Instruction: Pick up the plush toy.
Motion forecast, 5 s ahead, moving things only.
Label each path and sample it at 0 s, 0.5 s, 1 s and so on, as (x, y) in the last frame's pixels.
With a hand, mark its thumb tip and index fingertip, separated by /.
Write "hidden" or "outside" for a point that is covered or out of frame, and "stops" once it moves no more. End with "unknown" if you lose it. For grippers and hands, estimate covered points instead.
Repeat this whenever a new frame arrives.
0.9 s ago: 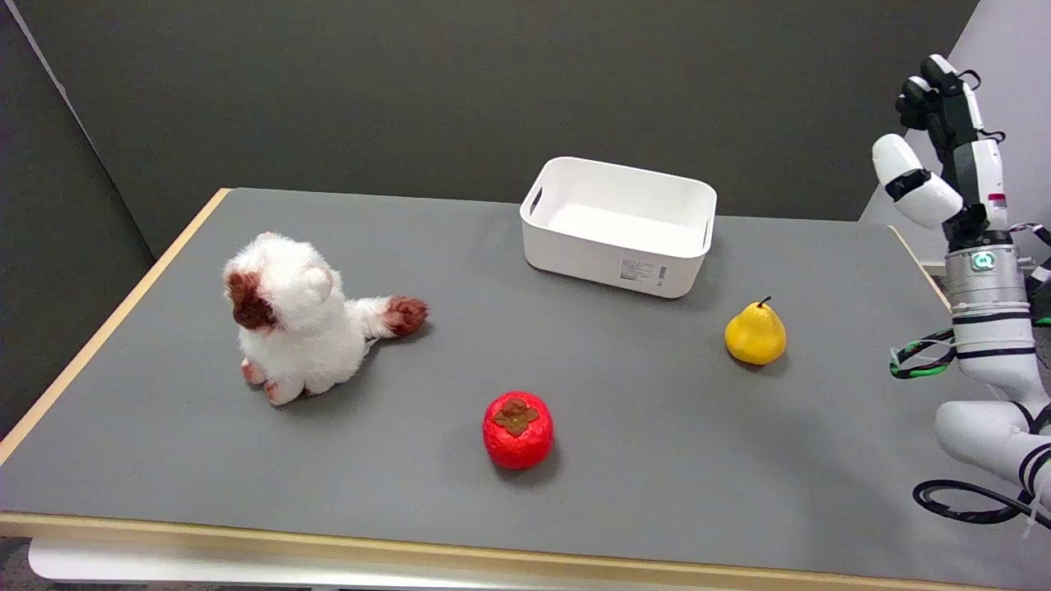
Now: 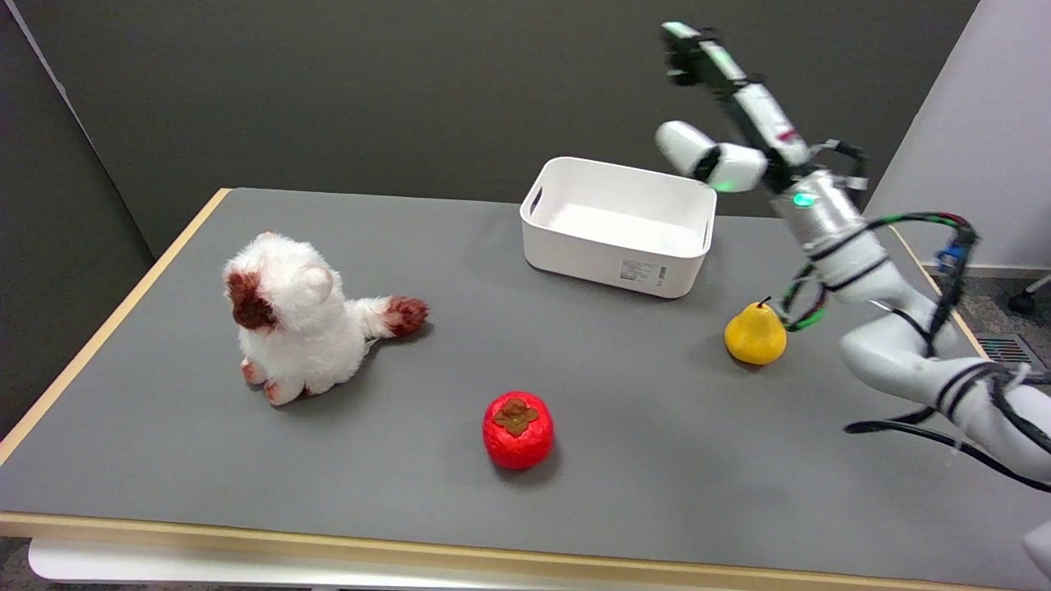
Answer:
white and brown plush cat: (309, 318) (309, 318) (309, 318) (309, 318) (309, 318) (309, 318) (307, 320) (300, 327) stops
white robot hand: (663, 131)/(667, 26) (470, 181)/(455, 59) (348, 205)/(330, 100) (309, 243)/(300, 156) (304, 277)/(302, 202) (293, 298)/(290, 221) (277, 312)/(268, 229) (274, 327)/(263, 239) (271, 341)/(258, 250) (264, 336)/(255, 238) (257, 330)/(252, 226)

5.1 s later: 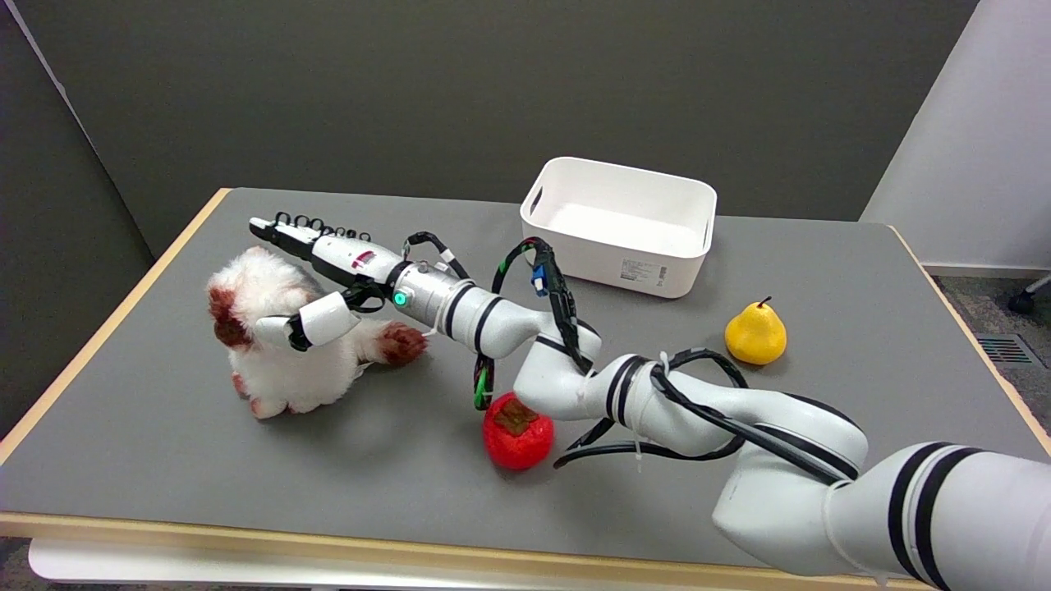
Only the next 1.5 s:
white robot hand: (256, 328)/(251, 223) (242, 339)/(227, 240) (252, 357)/(224, 291) (256, 374)/(240, 299)

